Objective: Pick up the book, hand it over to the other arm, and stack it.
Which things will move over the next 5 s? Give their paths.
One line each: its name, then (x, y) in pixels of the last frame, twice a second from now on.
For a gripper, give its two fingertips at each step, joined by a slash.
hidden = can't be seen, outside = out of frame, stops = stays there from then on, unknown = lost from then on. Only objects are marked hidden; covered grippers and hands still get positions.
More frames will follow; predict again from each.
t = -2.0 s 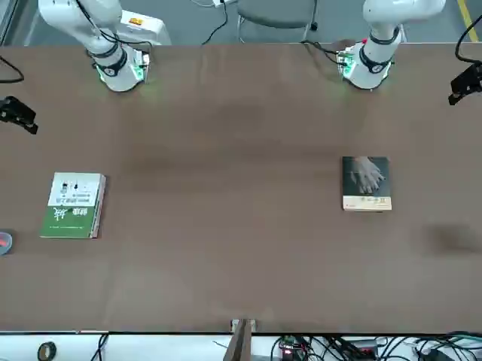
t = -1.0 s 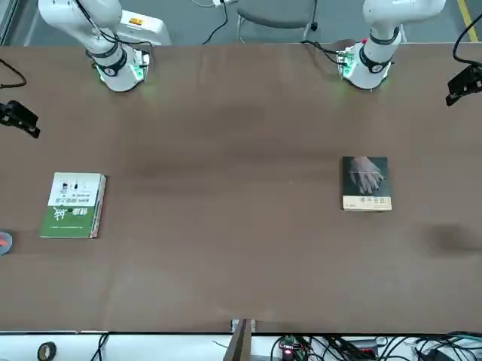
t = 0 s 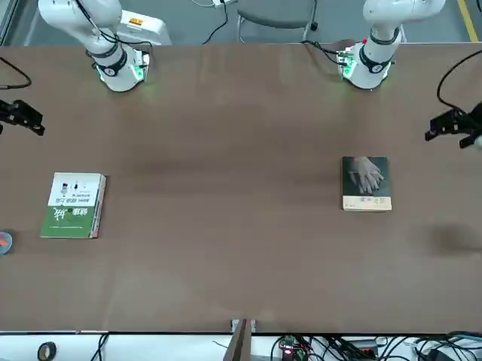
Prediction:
left gripper: (42, 135)/(0, 133) (43, 135)/(1, 133) (44, 134)/(2, 133) (45, 133)/(3, 132) (46, 132)/(4, 132) (48, 131)/(7, 131) stops
right gripper: (426, 139)/(461, 147) (422, 157)/(453, 165) (415, 168)/(443, 175) (407, 176)/(433, 183) (400, 184)/(423, 191) (395, 187)/(417, 195) (391, 190)/(410, 199) (387, 193)/(405, 202) (385, 193)/(401, 203) (383, 193)/(398, 203) (381, 193)/(396, 204)

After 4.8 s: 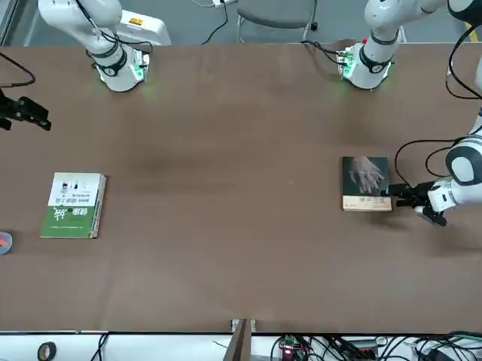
right gripper: (381, 193)/(396, 204) (380, 193)/(395, 205) (378, 193)/(392, 205) (375, 194)/(389, 205) (372, 194)/(385, 205) (371, 194)/(383, 205) (371, 195)/(381, 204) (371, 196)/(377, 201) (372, 197)/(375, 201) stops

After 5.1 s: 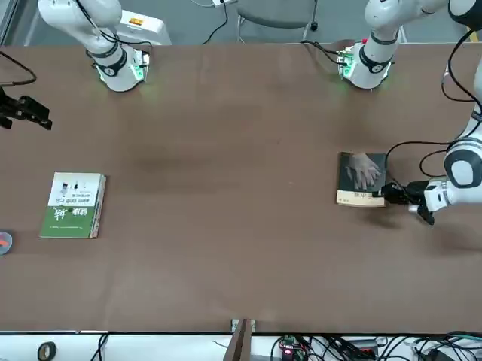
dark book with hands on cover: (361, 180) (364, 179) (361, 175) (350, 172) (325, 171) (301, 169) (272, 166) (245, 165) (224, 167) (205, 166) (194, 167)
left gripper: (50, 129)/(11, 128) (50, 129)/(11, 128) (50, 129)/(11, 128) (50, 129)/(11, 128) (50, 128)/(11, 128) (50, 128)/(11, 128) (51, 127)/(12, 127) (56, 127)/(17, 128) (66, 129)/(30, 132) (67, 137)/(38, 145) (65, 145)/(43, 157)
right gripper: (372, 194)/(374, 198) (375, 192)/(376, 195) (372, 189)/(373, 193) (360, 188)/(362, 192) (337, 188)/(339, 192) (315, 189)/(316, 192) (285, 186)/(287, 190) (258, 185)/(259, 188) (236, 185)/(238, 189) (217, 184)/(219, 188) (205, 183)/(207, 187)

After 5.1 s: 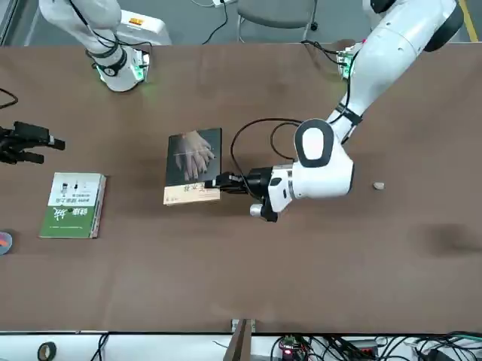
dark book with hands on cover: (193, 167) (191, 167) (189, 165) (185, 164) (179, 163) (177, 162) (174, 162) stops
left gripper: (65, 146)/(44, 159) (55, 153)/(41, 170) (58, 162)/(53, 180) (72, 172)/(73, 189) (82, 179)/(89, 192) (91, 184)/(100, 192) (103, 185)/(113, 189) (115, 179)/(123, 183) (127, 172)/(133, 176) (130, 170)/(135, 175) (137, 167)/(141, 173)
right gripper: (204, 183)/(206, 187) (203, 183)/(204, 187) (200, 183)/(202, 187) (197, 181)/(198, 185) (191, 179)/(192, 182) (187, 177)/(189, 181) (186, 177)/(188, 181) stops

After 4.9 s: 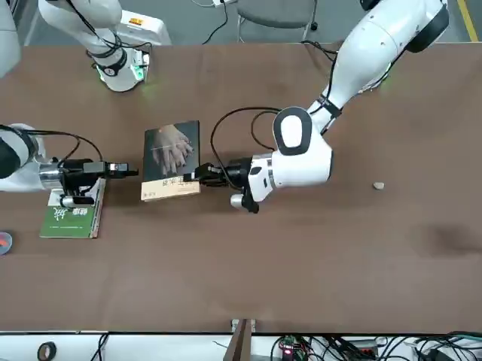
dark book with hands on cover: (171, 161) (171, 161) (171, 161) (171, 161) (171, 162) (171, 162) (165, 159) (155, 157) (138, 157) (117, 156) (99, 159)
left gripper: (135, 168)/(139, 174) (144, 165)/(146, 171) (149, 163)/(150, 170) (153, 163)/(153, 168) (154, 164)/(153, 167) (154, 163)/(153, 166) (146, 161)/(146, 164) (136, 159)/(135, 162) (119, 158)/(118, 161) (97, 157)/(97, 160) (79, 159)/(79, 162)
right gripper: (183, 177)/(185, 180) (183, 177)/(185, 180) (183, 177)/(185, 180) (183, 177)/(185, 180) (183, 177)/(185, 181) (181, 177)/(188, 185) (181, 177)/(193, 187) (185, 179)/(200, 191) (215, 195)/(235, 208) (263, 202)/(288, 216) (314, 203)/(344, 213)

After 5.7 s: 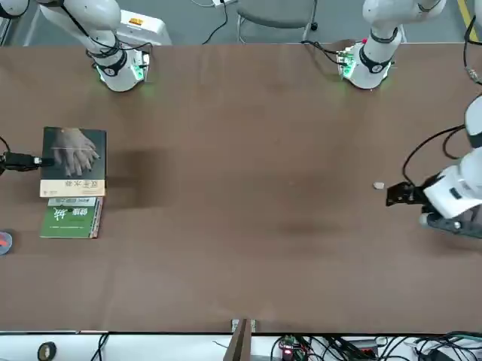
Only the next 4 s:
dark book with hands on cover: (73, 162) (65, 167) (63, 173) (58, 176) (54, 182) (55, 187) (56, 188) (58, 189) (60, 191)
left gripper: (54, 161)/(53, 164) (46, 165)/(46, 168) (44, 170)/(44, 173) (40, 173)/(39, 176) (37, 178)/(36, 181) (39, 183)/(38, 186) (40, 185)/(39, 188) (42, 185)/(41, 188) (44, 187)/(43, 190)
right gripper: (386, 204)/(422, 210) (410, 183)/(448, 190) (413, 165)/(454, 169) (405, 158)/(446, 160) (402, 155)/(443, 155) (408, 144)/(449, 144) (424, 119)/(466, 120) (431, 109)/(473, 110) (431, 109)/(473, 110)

